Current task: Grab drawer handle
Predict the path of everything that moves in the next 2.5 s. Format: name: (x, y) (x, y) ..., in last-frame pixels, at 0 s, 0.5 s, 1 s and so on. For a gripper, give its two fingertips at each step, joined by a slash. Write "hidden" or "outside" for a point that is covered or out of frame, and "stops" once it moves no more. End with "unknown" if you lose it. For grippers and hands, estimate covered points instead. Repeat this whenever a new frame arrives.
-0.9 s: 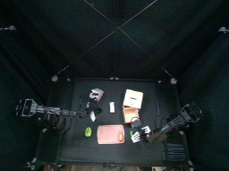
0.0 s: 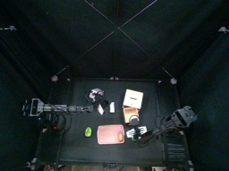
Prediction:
robot's left gripper: (113, 99)/(114, 100) (125, 89)/(126, 90) (131, 89)/(132, 90) (129, 91)/(130, 91) stops

